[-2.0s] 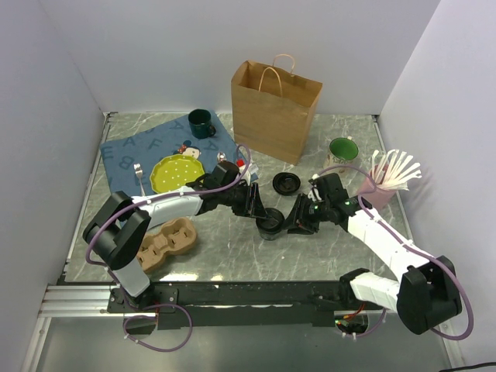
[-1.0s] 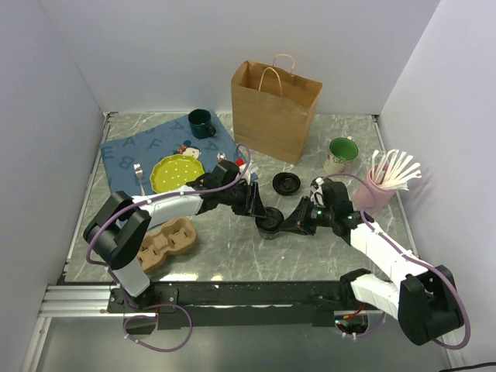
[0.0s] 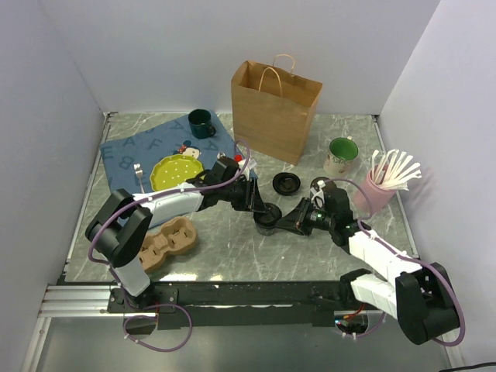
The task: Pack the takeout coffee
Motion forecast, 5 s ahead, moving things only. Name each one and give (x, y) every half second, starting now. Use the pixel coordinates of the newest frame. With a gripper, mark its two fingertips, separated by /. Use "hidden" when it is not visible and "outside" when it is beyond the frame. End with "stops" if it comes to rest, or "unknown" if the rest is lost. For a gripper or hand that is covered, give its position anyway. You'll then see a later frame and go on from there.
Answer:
robot's left gripper: (258, 215)/(265, 215) (258, 213)/(265, 213) (256, 210)/(263, 210) (257, 209)/(265, 208) (250, 214)/(263, 213) (245, 214)/(259, 213) (245, 214)/(259, 213) (246, 209)/(260, 208) (233, 203)/(247, 201) (243, 209)/(252, 208) (249, 212)/(257, 212)
robot's right gripper: (277, 227)/(277, 228) (278, 222)/(280, 223) (276, 219)/(278, 220) (281, 215)/(289, 217) (282, 209)/(293, 212) (273, 211)/(284, 215) (271, 214)/(280, 217) (274, 216)/(280, 218) (277, 213)/(277, 213) (282, 217)/(282, 217) (283, 219)/(283, 219)

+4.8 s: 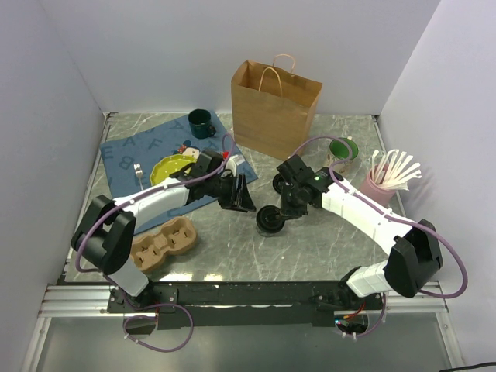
dark coffee cup with black lid: (270, 221) (271, 223) (273, 223) (297, 232) (343, 228) (348, 224) stops
robot's left gripper: (247, 210)/(255, 210) (251, 217)/(258, 217) (247, 214)/(258, 213) (236, 190)/(250, 189) (227, 185)/(250, 184) (222, 184)/(246, 183) (214, 177)/(239, 175) (204, 172)/(229, 167) (187, 182)/(213, 172) (185, 185)/(210, 174) (189, 185)/(214, 174)
robot's right gripper: (283, 218)/(283, 218) (283, 220)/(283, 220) (285, 220)/(285, 220) (309, 231)/(309, 231) (354, 231)/(354, 231) (360, 228)/(360, 228) (359, 216)/(367, 222) (351, 144)/(363, 155) (324, 98)/(341, 110) (314, 87)/(329, 98) (313, 101)/(313, 101)

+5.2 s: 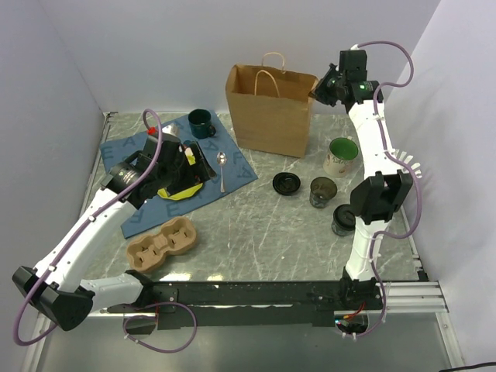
brown paper bag: (271, 109) (267, 107) (254, 159) (264, 219) (260, 217) (255, 209) stops
robot's left gripper: (189, 185)/(214, 174) (177, 174)/(204, 163) (150, 149)/(181, 135) (152, 170)/(182, 156) (145, 198)/(171, 181) (143, 224)/(166, 206) (148, 231)/(168, 214) (153, 238)/(168, 224) (152, 244)/(167, 232) (153, 246)/(166, 236) (153, 246)/(167, 236)
robot's right gripper: (309, 94)/(309, 94) (306, 78)/(306, 78) (299, 133)/(299, 133) (300, 190)/(300, 190) (302, 184)/(302, 184) (299, 180)/(300, 180) (297, 178)/(305, 183) (300, 165)/(317, 174) (301, 166)/(319, 175) (300, 167)/(318, 176) (299, 169)/(317, 179)

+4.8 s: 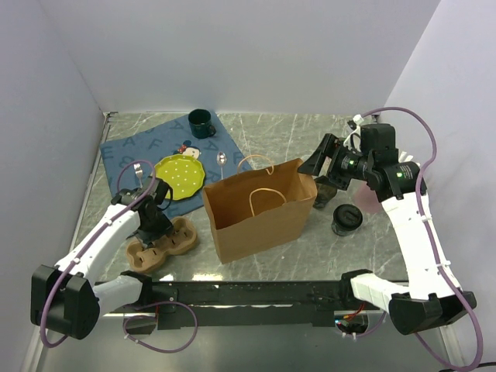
brown pulp cup carrier: (162, 244) (162, 244) (162, 244) (159, 234) (159, 210) (170, 184) (189, 174) (220, 171) (238, 181) (241, 180) (243, 181)
robot's left gripper: (153, 246)/(166, 236) (154, 245)/(167, 236) (155, 244)/(165, 237) (153, 238)/(162, 232) (152, 211)/(161, 203) (160, 184)/(168, 175) (179, 178)/(186, 169) (206, 175)/(212, 165) (228, 184)/(236, 175) (233, 183)/(241, 174) (233, 183)/(241, 174)
robot's right gripper: (299, 169)/(317, 179) (299, 169)/(317, 179) (298, 168)/(316, 178) (298, 168)/(316, 177) (299, 164)/(317, 173) (301, 165)/(321, 172) (302, 158)/(323, 160) (290, 185)/(302, 167) (281, 204)/(288, 179) (271, 201)/(276, 178) (274, 201)/(274, 201)

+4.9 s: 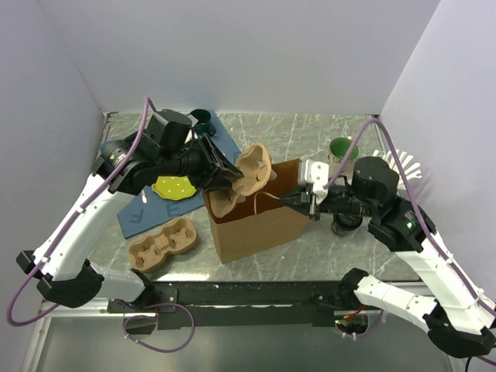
brown paper bag: (259, 210) (260, 210) (261, 209) (261, 209) (265, 207) (267, 207) stops
brown pulp cup carrier: (242, 180) (249, 189) (254, 194) (256, 196) (258, 200) (259, 205) (260, 210) hidden hidden hidden hidden
robot's left gripper: (233, 183)/(241, 174) (242, 190)/(252, 183) (248, 196)/(258, 190) (249, 195)/(259, 189) (253, 200)/(264, 195) (253, 206)/(264, 202) (255, 208)/(265, 205) (254, 209)/(278, 202) (250, 200)/(276, 192) (206, 202)/(227, 192) (204, 204)/(227, 194)
robot's right gripper: (274, 199)/(274, 199) (272, 204)/(272, 204) (268, 206)/(268, 206) (267, 206)/(267, 206) (267, 210)/(267, 210) (269, 215)/(269, 215) (270, 215)/(270, 215) (273, 213)/(273, 213) (274, 210)/(274, 210) (274, 205)/(281, 193) (290, 179)/(304, 168)

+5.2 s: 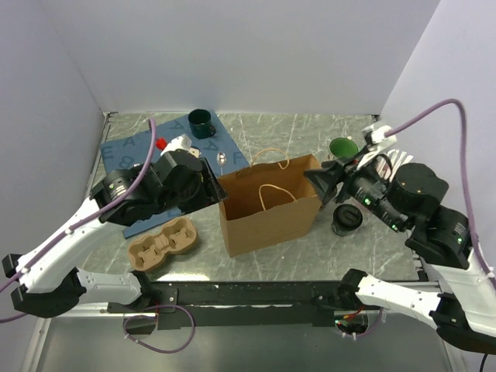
brown paper bag: (269, 205) (267, 204) (264, 201) (260, 198) stops
robot's left gripper: (207, 202)/(226, 194) (205, 198)/(222, 191) (213, 181)/(215, 181) (211, 173)/(227, 171) (202, 171)/(221, 167) (196, 175)/(219, 170) (197, 183)/(221, 179) (195, 185)/(219, 182) (195, 189)/(219, 185) (194, 192)/(218, 188) (194, 193)/(218, 188)
robot's right gripper: (302, 169)/(319, 162) (316, 175)/(334, 171) (318, 180)/(337, 176) (314, 185)/(332, 182) (343, 177)/(362, 181) (340, 197)/(365, 206) (341, 201)/(364, 213) (341, 203)/(363, 216) (340, 205)/(362, 217) (339, 210)/(360, 222) (340, 212)/(360, 222)

